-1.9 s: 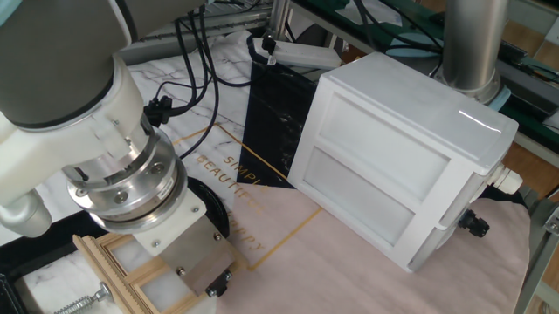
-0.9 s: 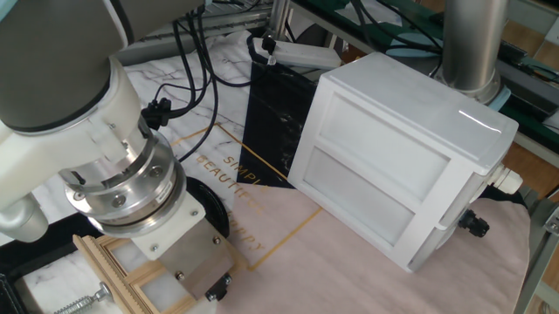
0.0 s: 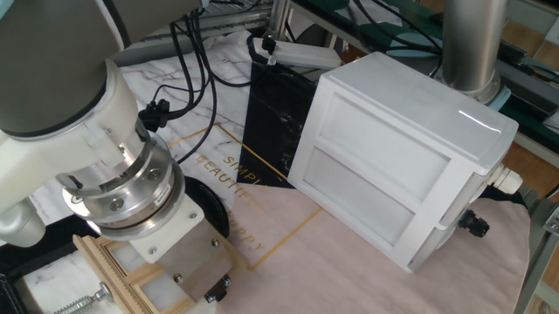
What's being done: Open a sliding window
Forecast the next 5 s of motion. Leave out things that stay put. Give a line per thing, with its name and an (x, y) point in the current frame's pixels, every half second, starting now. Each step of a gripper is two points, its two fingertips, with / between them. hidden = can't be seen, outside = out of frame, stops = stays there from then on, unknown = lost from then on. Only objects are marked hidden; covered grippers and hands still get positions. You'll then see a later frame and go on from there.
miniature wooden sliding window: (161, 263) (161, 263) (161, 263) (161, 263) (154, 267) (148, 271) stops
black clamp with metal screw: (102, 247) (102, 247) (102, 247) (102, 247) (95, 251) (89, 255) stops
robot gripper: (211, 301)/(159, 249) (209, 302)/(156, 249) (204, 304)/(152, 252) (202, 306)/(149, 253) (189, 312)/(136, 260) (174, 312)/(120, 268) (167, 312)/(112, 272) (166, 312)/(111, 276) (194, 312)/(141, 264) (207, 302)/(154, 250) (210, 299)/(157, 247)

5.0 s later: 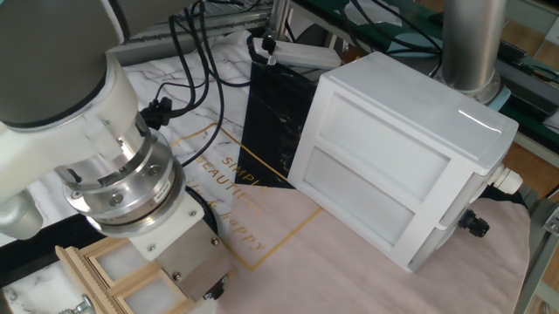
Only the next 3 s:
robot gripper: (210, 299)/(157, 247) (203, 304)/(151, 251) (199, 310)/(147, 258) (201, 309)/(147, 257) (209, 298)/(152, 244) (205, 293)/(146, 238) (188, 293)/(123, 236)

